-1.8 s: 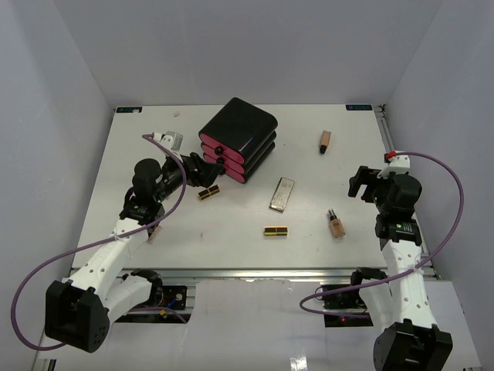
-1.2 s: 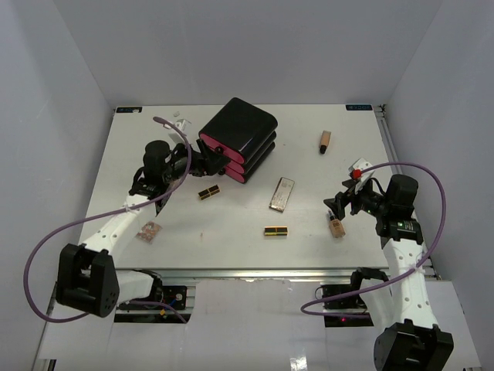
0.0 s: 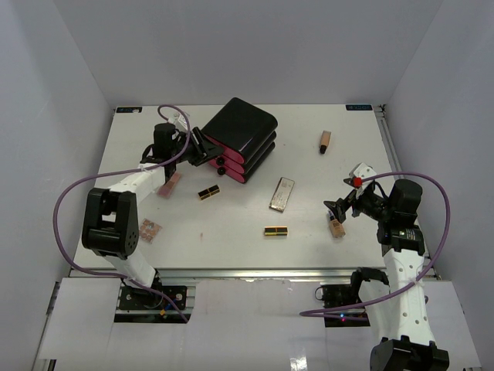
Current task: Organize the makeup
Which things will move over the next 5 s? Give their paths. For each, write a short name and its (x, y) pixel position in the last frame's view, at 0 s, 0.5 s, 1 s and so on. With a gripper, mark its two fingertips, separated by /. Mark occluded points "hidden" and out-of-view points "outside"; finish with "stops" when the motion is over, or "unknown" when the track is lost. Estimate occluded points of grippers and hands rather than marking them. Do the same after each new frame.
pink top drawer: (235, 134) (231, 144) (226, 154) (222, 163) (222, 165) (220, 168) stops
robot's left gripper: (216, 155)/(223, 149) (217, 154)/(221, 150) (208, 176)/(213, 173) (205, 181)/(214, 176) (200, 178)/(214, 173) (194, 181)/(210, 179) (192, 183)/(208, 181) stops
robot's right gripper: (324, 201)/(343, 180) (324, 200)/(343, 180) (324, 201)/(343, 180) (324, 201)/(343, 180) (322, 204)/(339, 184) (320, 209)/(336, 189) (320, 210)/(335, 190) (324, 209)/(340, 190) (328, 210)/(342, 192) (332, 216)/(351, 201) (331, 223)/(350, 209)

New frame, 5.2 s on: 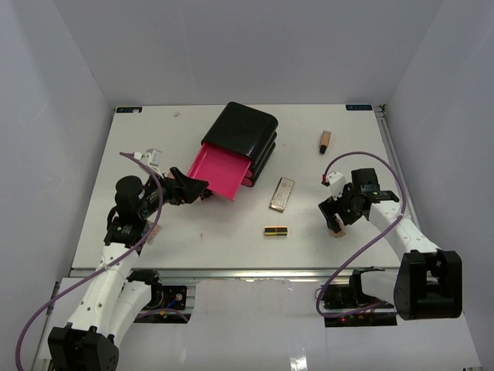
foundation pump bottle: (336, 224) (336, 224) (336, 224) (336, 223) (336, 223) (336, 223) (336, 223) hidden (219, 163) hidden hidden
robot's left gripper: (191, 182)/(207, 182) (190, 182)/(207, 182) (190, 181)/(207, 182) (190, 181)/(207, 182) (190, 181)/(207, 182) (190, 181)/(207, 182) (190, 181)/(207, 182) (188, 180)/(205, 181) (178, 179)/(197, 179) (181, 186)/(197, 184) (188, 204)/(201, 196)
robot's right gripper: (328, 227)/(347, 213) (330, 227)/(339, 221) (329, 226)/(337, 220) (329, 225)/(337, 220) (329, 225)/(337, 219) (329, 225)/(338, 219) (331, 229)/(338, 223) (315, 200)/(321, 192) (237, 173)/(240, 161) (213, 177)/(217, 167) (216, 177)/(221, 167)

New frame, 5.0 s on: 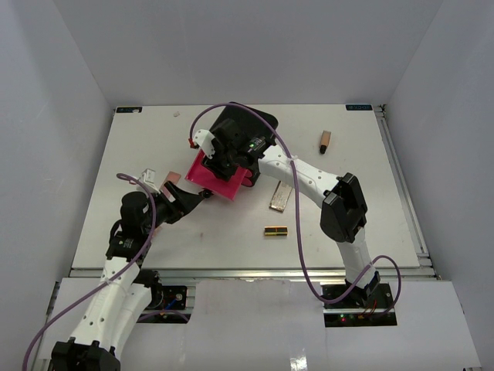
beige tube with black cap: (325, 141) (325, 141) (325, 141) (325, 141) (325, 141) (325, 141) (325, 142) (325, 144) (313, 129) hidden hidden
robot's left gripper: (188, 205)/(201, 197) (191, 205)/(204, 197) (193, 203)/(205, 195) (196, 200)/(208, 192) (195, 195)/(207, 189) stops
robot's right gripper: (216, 177)/(221, 167) (215, 177)/(221, 165) (217, 167)/(222, 153) (295, 123)/(308, 115) (313, 143)/(332, 143) (317, 140)/(335, 141) (320, 144)/(331, 145) (320, 148)/(328, 149) (279, 132)/(286, 125) (223, 179)/(226, 169) (225, 168)/(229, 159)

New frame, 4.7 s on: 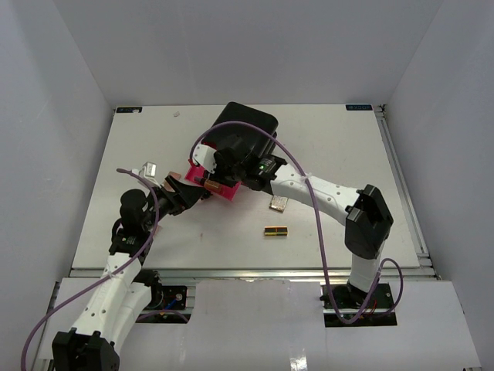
pink top drawer: (219, 170) (219, 170) (219, 170) (219, 170) (219, 170) (219, 170) (219, 170) (219, 168) (219, 163) (218, 159) (218, 159)
foundation pump bottle: (210, 184) (210, 184) (210, 184) (210, 184) (210, 184) (210, 184) (210, 184) hidden (209, 176) (208, 171) hidden
beige tube with black cap: hidden hidden hidden hidden hidden (222, 176) (222, 176) (222, 175) (221, 170) (221, 166) hidden
robot's left gripper: (192, 193)/(204, 188) (192, 193)/(204, 188) (188, 194)/(201, 189) (180, 188)/(195, 185) (177, 191)/(192, 188) (141, 209)/(159, 196) (133, 207)/(150, 196) (133, 205)/(151, 195) (132, 204)/(151, 194) (132, 202)/(151, 194) (144, 193)/(162, 187)
robot's right gripper: (219, 177)/(222, 167) (225, 168)/(229, 159) (226, 170)/(231, 160) (223, 169)/(229, 157) (207, 211)/(207, 210) (192, 218)/(192, 216) (200, 212)/(200, 210) (202, 208)/(203, 205) (206, 194)/(206, 191) (205, 184)/(205, 180) (211, 168)/(213, 161)

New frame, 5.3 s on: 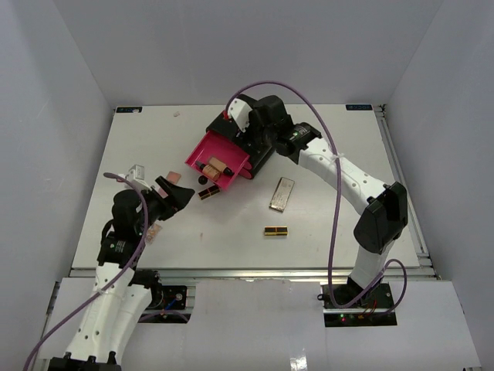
pink top drawer: (218, 159) (218, 159) (218, 159) (218, 159) (218, 159) (219, 159) (225, 153) (232, 147) (237, 142) stops
robot's left gripper: (177, 199)/(192, 190) (191, 207)/(204, 199) (197, 208)/(208, 200) (201, 213)/(212, 206) (203, 205)/(212, 200) (203, 195)/(212, 189) (207, 188)/(217, 184) (208, 155)/(218, 152) (213, 147)/(223, 143) (212, 144)/(224, 140) (204, 137)/(220, 134)
robot's right gripper: (241, 147)/(253, 128) (237, 145)/(249, 125) (234, 149)/(246, 129) (236, 146)/(243, 133) (238, 144)/(242, 136) (238, 145)/(242, 137) (239, 145)/(243, 137) (239, 146)/(243, 138) (231, 149)/(239, 136) (240, 136)/(252, 121) (288, 103)/(307, 97)

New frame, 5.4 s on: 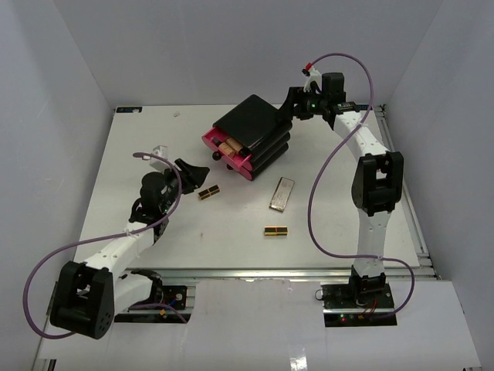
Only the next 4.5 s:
pink top drawer: (237, 142) (237, 142) (243, 134) (244, 130) (242, 130) (242, 130) (242, 130) (243, 130) (244, 132) (243, 136)
pink middle drawer: (248, 141) (248, 141) (246, 141) (243, 141) (242, 141) (242, 141) (242, 141) (239, 145) (234, 156) (230, 165)
robot's left gripper: (199, 171)/(208, 168) (214, 175)/(220, 172) (223, 159)/(227, 157) (230, 156)/(234, 154) (219, 158)/(229, 155) (218, 170)/(229, 167) (223, 160)/(232, 159) (226, 160)/(232, 159) (216, 177)/(223, 176) (210, 184)/(223, 182)
robot's right gripper: (276, 114)/(289, 113) (271, 117)/(280, 116) (268, 117)/(276, 116) (261, 117)/(270, 115) (263, 118)/(274, 115) (268, 114)/(279, 105) (272, 128)/(281, 117) (274, 137)/(283, 124) (277, 145)/(286, 131) (274, 164)/(281, 146)

